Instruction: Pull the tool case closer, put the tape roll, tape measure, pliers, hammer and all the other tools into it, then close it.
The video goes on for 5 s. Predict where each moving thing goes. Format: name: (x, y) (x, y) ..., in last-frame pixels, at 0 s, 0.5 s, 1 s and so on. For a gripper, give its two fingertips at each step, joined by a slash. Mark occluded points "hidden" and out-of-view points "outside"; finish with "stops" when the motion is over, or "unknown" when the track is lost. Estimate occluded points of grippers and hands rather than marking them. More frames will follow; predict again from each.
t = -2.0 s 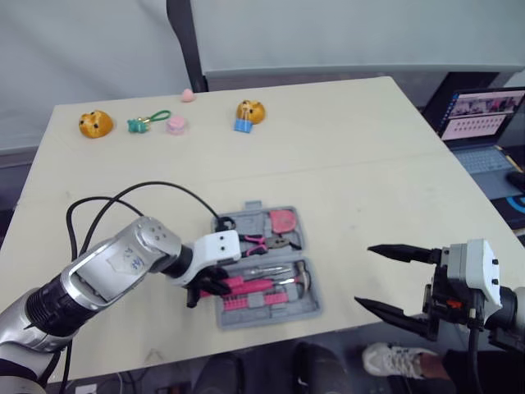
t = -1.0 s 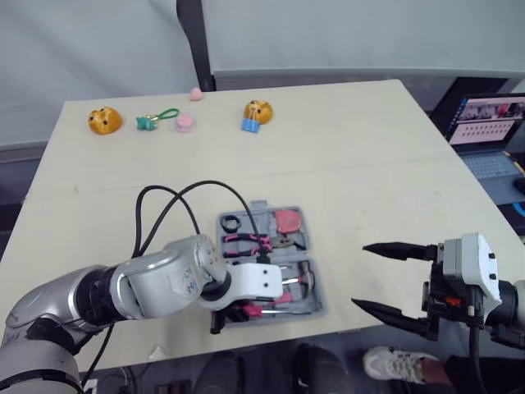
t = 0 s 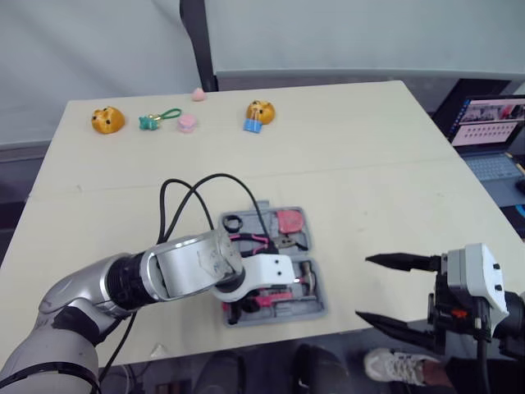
pink-handled screwdriver: (266, 302) (269, 305) (267, 309) (269, 308) (272, 307) stops
left gripper: (259, 309)/(258, 295) (263, 313)/(262, 298) (261, 316)/(259, 301) (264, 316)/(262, 301) (266, 315)/(265, 300) (267, 320)/(266, 299) (267, 332)/(265, 296) (264, 311)/(262, 292) (261, 298)/(260, 294) (268, 306)/(267, 302) (273, 309)/(271, 305)
right gripper: (365, 259)/(355, 312) (367, 278)/(364, 337) (374, 285)/(374, 343) (379, 288)/(378, 346) (381, 288)/(380, 346) (382, 286)/(380, 344) (382, 285)/(379, 343) (379, 282)/(375, 338) (375, 276)/(370, 330) (374, 278)/(367, 332) (374, 282)/(366, 335)

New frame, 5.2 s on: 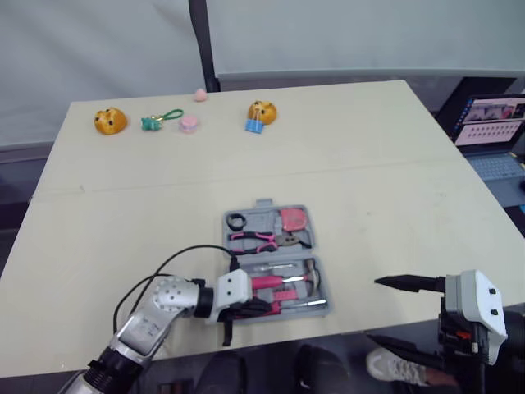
left gripper: (272, 309)/(271, 305) (273, 310)/(271, 306) (274, 311)/(272, 307) (270, 310)/(269, 306) (250, 286)/(249, 282) (196, 273)/(194, 269) (182, 281)/(181, 278) (196, 274)/(194, 271) (226, 263)/(224, 260) (236, 260)/(234, 257) (236, 271)/(234, 268)
right gripper: (374, 282)/(366, 335) (374, 282)/(366, 335) (375, 281)/(367, 334) (378, 278)/(370, 331) (378, 265)/(371, 318) (380, 271)/(374, 299) (379, 285)/(378, 288) (361, 267)/(360, 270) (329, 250)/(329, 253) (315, 246)/(314, 249) (312, 253)/(311, 256)

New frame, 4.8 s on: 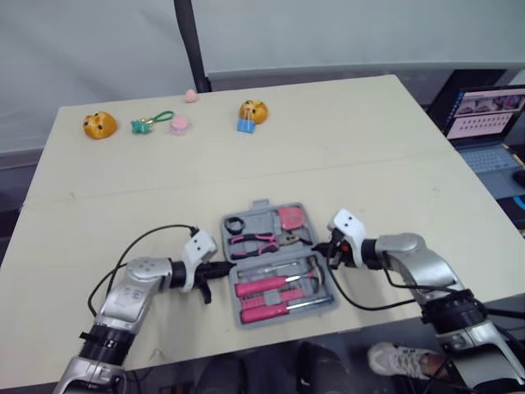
pink-handled screwdriver: (282, 309) (280, 326) (278, 328) (276, 329) (278, 330) (279, 329) (279, 329) (278, 329) (274, 330) (271, 329) (265, 337)
grey tool case: (278, 265) (277, 280) (276, 282) (275, 283) (277, 283) (279, 282) (278, 282) (278, 282) (273, 283) (268, 281) (262, 300)
left gripper: (236, 266)/(235, 263) (235, 277)/(233, 275) (233, 279)/(231, 277) (230, 280)/(229, 278) (211, 276)/(210, 273) (243, 305)/(242, 301) (255, 315)/(253, 312) (254, 318)/(253, 315) (249, 323)/(248, 319) (246, 325)/(244, 322) (188, 351)/(186, 347)
right gripper: (312, 248)/(311, 250) (312, 261)/(312, 263) (311, 263)/(311, 266) (309, 264)/(309, 267) (340, 255)/(340, 258) (357, 250)/(358, 252) (349, 236)/(344, 242) (322, 228)/(318, 231) (300, 230)/(296, 228) (290, 225)/(280, 225) (290, 242)/(286, 261)

